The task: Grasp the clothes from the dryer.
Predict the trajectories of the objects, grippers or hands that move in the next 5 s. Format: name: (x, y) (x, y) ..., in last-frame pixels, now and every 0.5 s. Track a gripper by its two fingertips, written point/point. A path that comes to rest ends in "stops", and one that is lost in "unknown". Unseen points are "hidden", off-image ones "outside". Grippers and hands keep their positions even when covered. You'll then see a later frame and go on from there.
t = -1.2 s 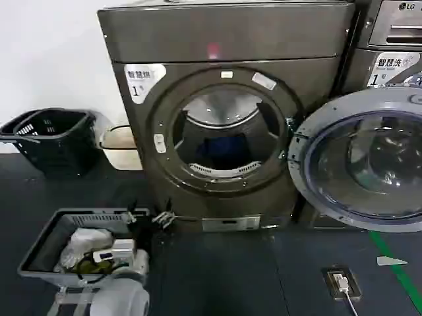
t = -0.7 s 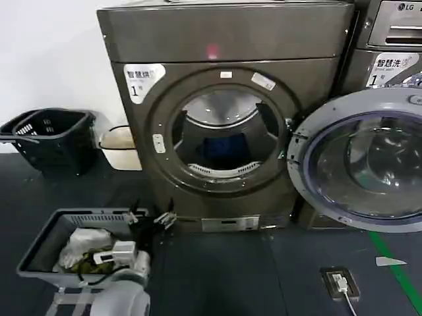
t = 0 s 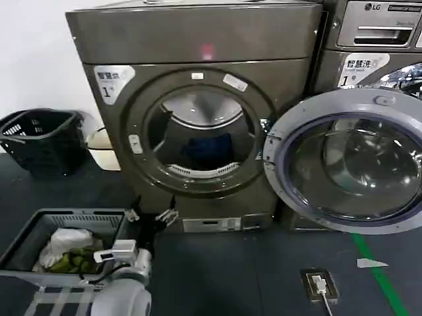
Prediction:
dark blue garment: (207, 149) (196, 150) (185, 150) (178, 150) (179, 153) (182, 159) (185, 166) (187, 173) (187, 182) (187, 192) (186, 202)
black two-finger gripper: (140, 196)/(173, 195) (140, 196)/(173, 195) (139, 196)/(172, 195) (138, 195)/(172, 194) (138, 193)/(171, 192) (138, 191)/(171, 191) (136, 190)/(169, 190) (135, 190)/(168, 190) (136, 191)/(169, 191) (136, 190)/(169, 189) (136, 188)/(169, 187)

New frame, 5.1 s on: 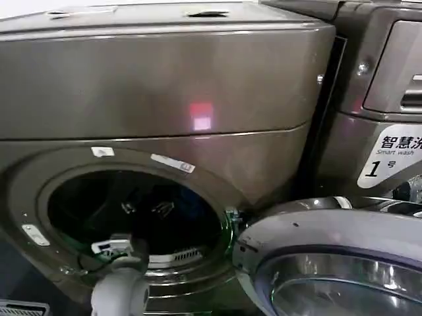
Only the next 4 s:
dark blue garment: (186, 203) (185, 203) (185, 203) (185, 204) (184, 204) (183, 205) (183, 203) (168, 207) (160, 215)
black two-finger gripper: (136, 188)/(169, 186) (141, 179)/(170, 179) (145, 174)/(172, 175) (149, 182)/(172, 184) (154, 190)/(172, 190) (160, 197)/(173, 196) (166, 193)/(170, 193) (158, 184)/(162, 184) (155, 182)/(160, 182)

